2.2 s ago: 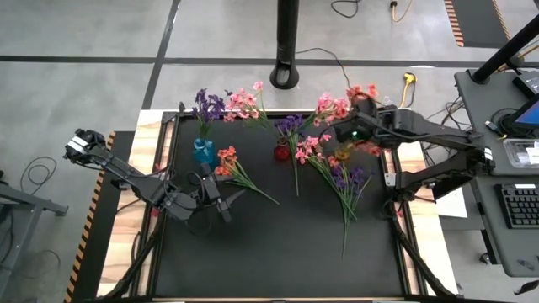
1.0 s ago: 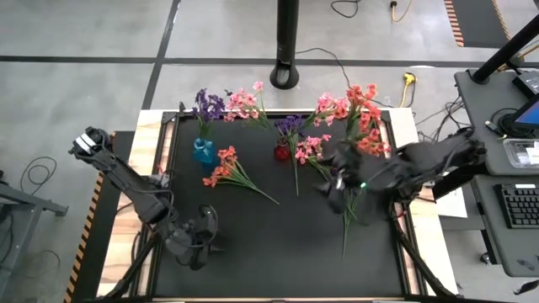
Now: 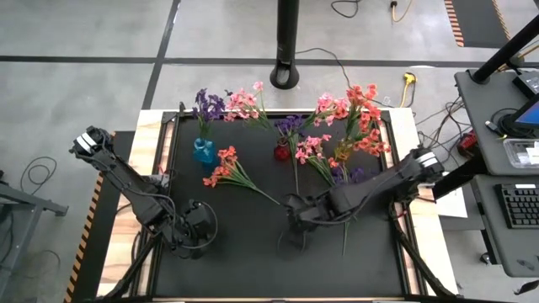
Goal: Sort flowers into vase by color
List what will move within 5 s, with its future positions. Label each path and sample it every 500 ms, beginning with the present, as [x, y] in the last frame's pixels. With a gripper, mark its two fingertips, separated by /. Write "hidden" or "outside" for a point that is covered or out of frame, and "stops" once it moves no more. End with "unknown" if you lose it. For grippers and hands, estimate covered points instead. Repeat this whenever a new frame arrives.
large purple flower bunch: [348, 194] [348, 194] [348, 194] [348, 194] [348, 194] [340, 194] [317, 194] [282, 199] [262, 213] stops
pink flower bunch: [322, 167] [322, 167] [322, 167] [322, 167] [322, 167] [318, 167] [311, 169] stops
left gripper: [203, 224]/[207, 239] [203, 222]/[207, 237] [211, 213]/[215, 233] [217, 205]/[223, 224] [219, 199]/[226, 218] [219, 199]/[226, 218] [227, 204]/[231, 221] [241, 214]/[246, 232] [257, 213]/[260, 233] [263, 213]/[264, 226] [266, 214]/[266, 217]
right gripper: [285, 212]/[286, 231] [304, 220]/[307, 237] [323, 227]/[331, 239] [333, 231]/[344, 237] [341, 235]/[344, 237] [340, 235]/[344, 237] [335, 226]/[337, 229] [301, 221]/[301, 224] [276, 222]/[276, 225] [270, 218]/[270, 223] [269, 214]/[269, 221]

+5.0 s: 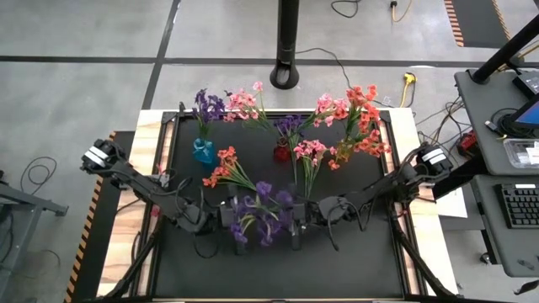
large purple flower bunch: [262, 215] [243, 189] [192, 141] [182, 128] [173, 114] [175, 114] [177, 115] [181, 117] [188, 123] [194, 130] [194, 133]
left gripper: [266, 214]/[266, 217] [243, 195]/[244, 199] [200, 180]/[199, 183] [198, 168]/[196, 170] [195, 156]/[194, 158] [198, 155]/[196, 158] [201, 155]/[199, 158] [203, 154]/[200, 158] [201, 152]/[196, 163] [198, 149]/[190, 168] [188, 144]/[183, 169]
right gripper: [269, 214]/[269, 221] [271, 200]/[273, 221] [270, 200]/[271, 220] [270, 199]/[271, 218] [270, 198]/[270, 217] [270, 198]/[270, 217] [270, 198]/[270, 217] [271, 198]/[271, 217] [276, 200]/[274, 216] [281, 202]/[278, 216] [294, 200]/[289, 214]

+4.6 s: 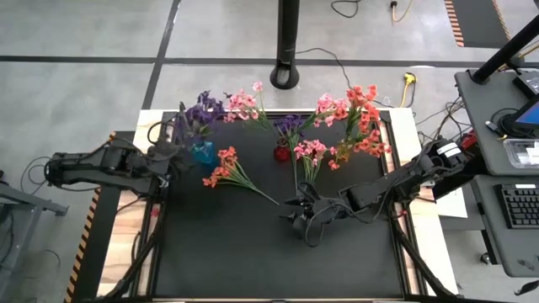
pink flower bunch: [310, 169] [310, 169] [310, 169] [310, 169] [312, 174] [315, 187] [319, 199] [321, 205] stops
left gripper: [195, 148]/[189, 170] [186, 143]/[182, 168] [179, 150]/[180, 168] [168, 157]/[168, 175] [166, 158]/[167, 177] [168, 159]/[168, 178] [170, 160]/[169, 179] [175, 172]/[174, 191] [183, 193]/[181, 211] [191, 213]/[190, 231] [202, 232]/[200, 250]
right gripper: [282, 202]/[279, 216] [297, 199]/[291, 214] [305, 194]/[292, 203] [310, 189]/[299, 194] [314, 193]/[311, 194] [321, 201]/[318, 203] [327, 210]/[325, 212] stops

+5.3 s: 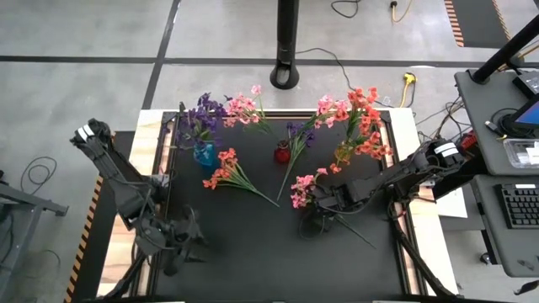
pink flower bunch: [321, 205] [319, 204] [315, 203] [308, 197] [293, 161] [288, 136] [288, 121] [288, 116] [286, 116] [286, 121] [290, 126]
left gripper: [209, 243]/[206, 262] [223, 243]/[219, 258] [225, 240]/[224, 255] [227, 237]/[228, 252] [227, 234]/[230, 248] [228, 232]/[230, 246] [228, 230]/[229, 245] stops
right gripper: [329, 212]/[327, 215] [327, 212]/[325, 214] [324, 211]/[321, 214] [317, 205]/[315, 207] [303, 177]/[302, 180] [292, 162]/[292, 166] [288, 149]/[287, 153] [286, 143]/[285, 147] [285, 143]/[284, 146] stops

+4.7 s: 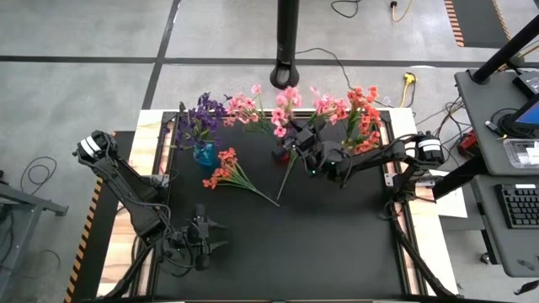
pink flower bunch: [287, 123] [291, 128] [289, 137] [289, 140] [288, 143] stops
right gripper: [283, 142]/[282, 146] [286, 138]/[280, 149] [291, 139]/[277, 153] [294, 143]/[279, 158] [297, 147]/[280, 164] [299, 156]/[284, 175] [299, 175]/[289, 196] [300, 194]/[295, 216] [293, 201]/[287, 221] [284, 205]/[276, 222] [269, 196]/[260, 210]

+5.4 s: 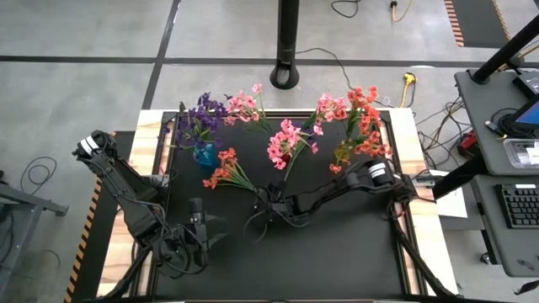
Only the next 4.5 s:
orange flower bunch: [234, 175] [234, 176] [235, 184] [236, 192] [245, 197] [256, 200] [260, 212] [263, 225] [264, 230] [264, 229]
left gripper: [226, 219]/[227, 234] [227, 215]/[229, 231] [227, 215]/[230, 231] [225, 219]/[228, 236] [217, 235]/[222, 255] [216, 234]/[221, 252] [234, 232]/[235, 250] [257, 228]/[254, 248] [273, 220]/[269, 241] [278, 218]/[276, 234]
right gripper: [266, 193]/[258, 203] [261, 194]/[259, 197] [262, 199]/[260, 201] [267, 204]/[265, 206] [283, 212]/[282, 215] [296, 220]/[295, 222] [297, 225]/[297, 228] [295, 229]/[295, 232] [291, 227]/[291, 230] [289, 223]/[289, 227]

